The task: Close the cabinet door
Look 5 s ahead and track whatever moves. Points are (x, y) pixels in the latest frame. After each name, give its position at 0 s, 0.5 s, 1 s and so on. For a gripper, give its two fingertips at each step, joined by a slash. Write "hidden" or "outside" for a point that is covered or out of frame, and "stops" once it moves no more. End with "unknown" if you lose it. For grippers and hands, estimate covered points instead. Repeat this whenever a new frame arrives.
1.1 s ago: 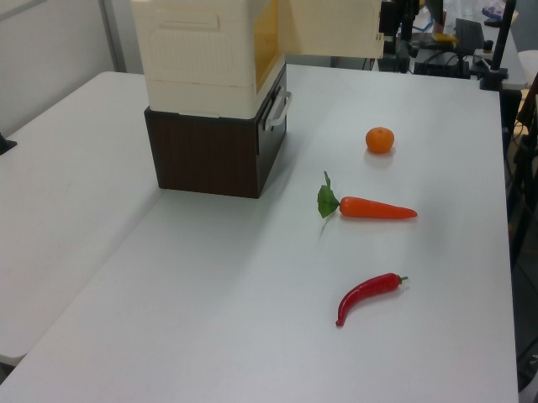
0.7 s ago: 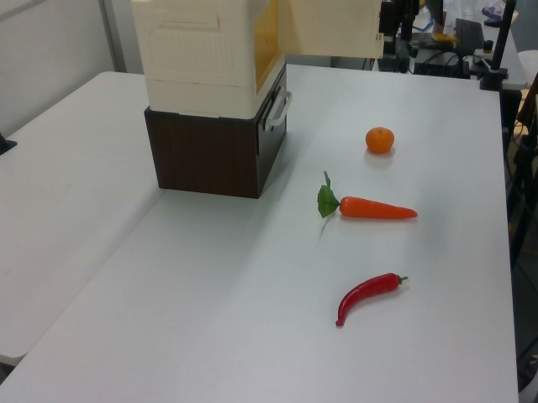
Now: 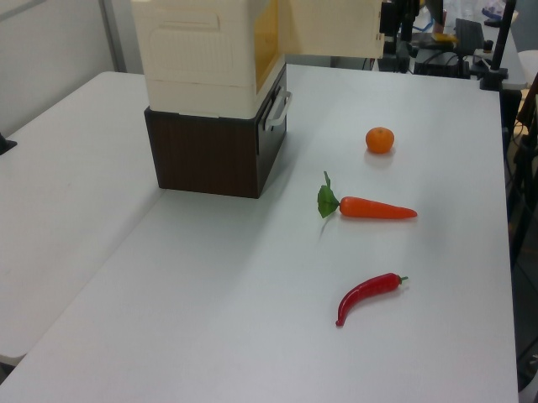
cream cabinet door: (333, 23) (333, 23) (333, 23) (333, 23) (333, 23) (333, 23) (328, 29) (313, 35) (293, 40) (276, 41) (269, 41)
gripper: (405, 40)/(390, 52) (399, 49)/(396, 52) (418, 42)/(418, 42) (431, 24)/(431, 24) (407, 15)/(407, 15) (384, 21)/(384, 22) (365, 30)/(365, 30) (343, 44)/(344, 46) (305, 49)/(304, 51) (278, 58)/(277, 60) (262, 51)/(260, 52)

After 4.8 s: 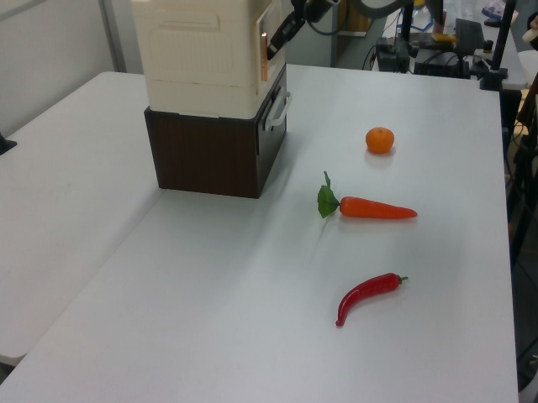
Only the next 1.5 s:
gripper: (266, 54)/(265, 55) (261, 51)/(260, 52) (295, 77)/(293, 79) (374, 59)/(371, 62)

